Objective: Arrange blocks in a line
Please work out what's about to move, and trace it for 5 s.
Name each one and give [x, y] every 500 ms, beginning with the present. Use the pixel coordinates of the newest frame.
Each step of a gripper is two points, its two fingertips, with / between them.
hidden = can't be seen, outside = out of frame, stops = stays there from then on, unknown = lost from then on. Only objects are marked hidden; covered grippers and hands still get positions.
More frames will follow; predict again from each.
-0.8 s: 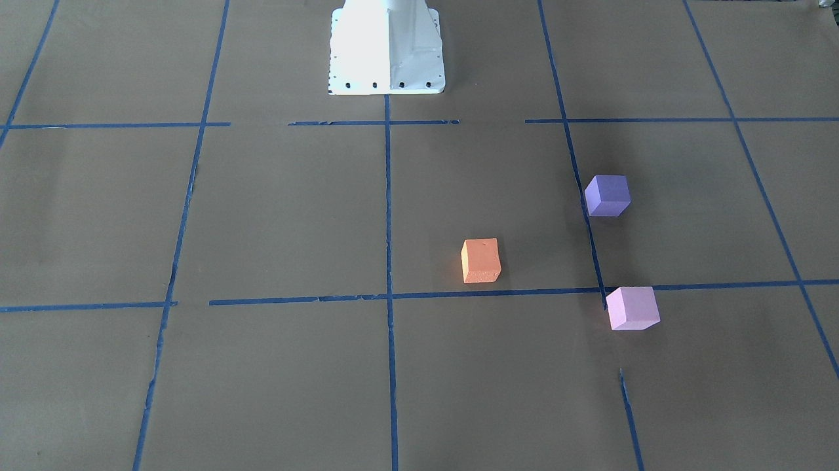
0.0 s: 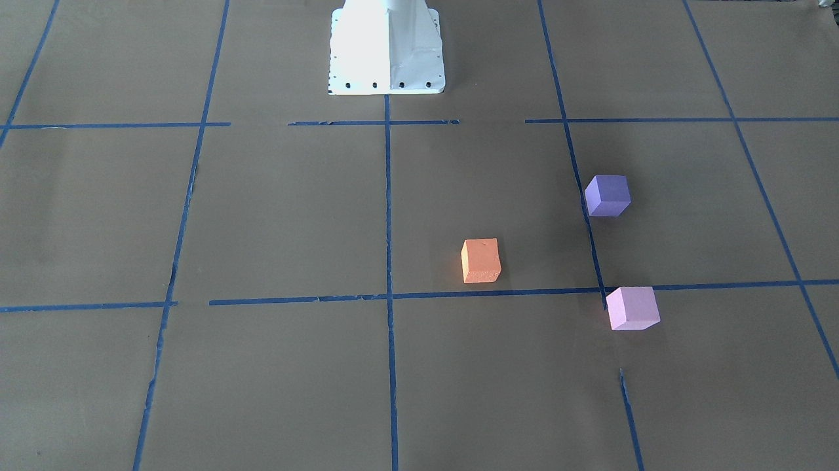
orange block: [481, 260] [481, 260] [481, 260] [481, 260] [481, 260] [488, 262] [501, 264] [534, 260] [578, 254] [622, 248] [627, 247]
robot's left gripper: outside [809, 241]/[753, 225] [610, 239]/[562, 233] [541, 252]/[494, 254] [513, 258]/[467, 263] [502, 256]/[458, 260] [494, 260]/[467, 262] [585, 252]/[559, 251] [636, 242]/[611, 241] [642, 245]/[608, 244] [712, 255]/[662, 253]

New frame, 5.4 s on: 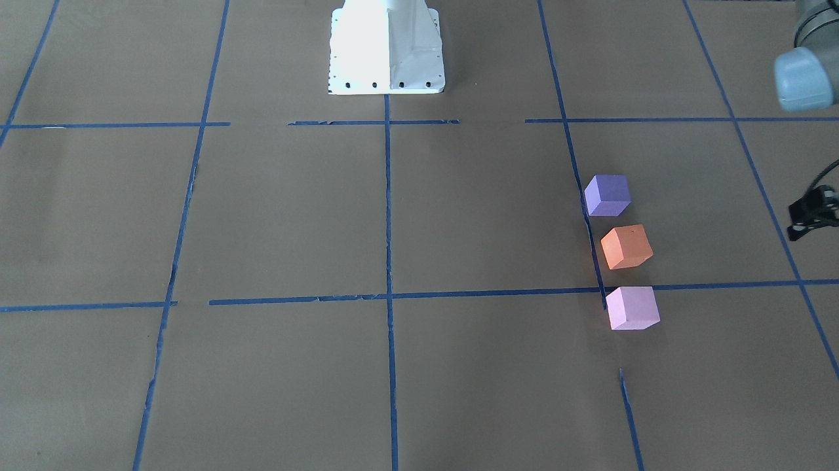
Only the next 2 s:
robot's left gripper: outside/[790, 236] outside outside stops

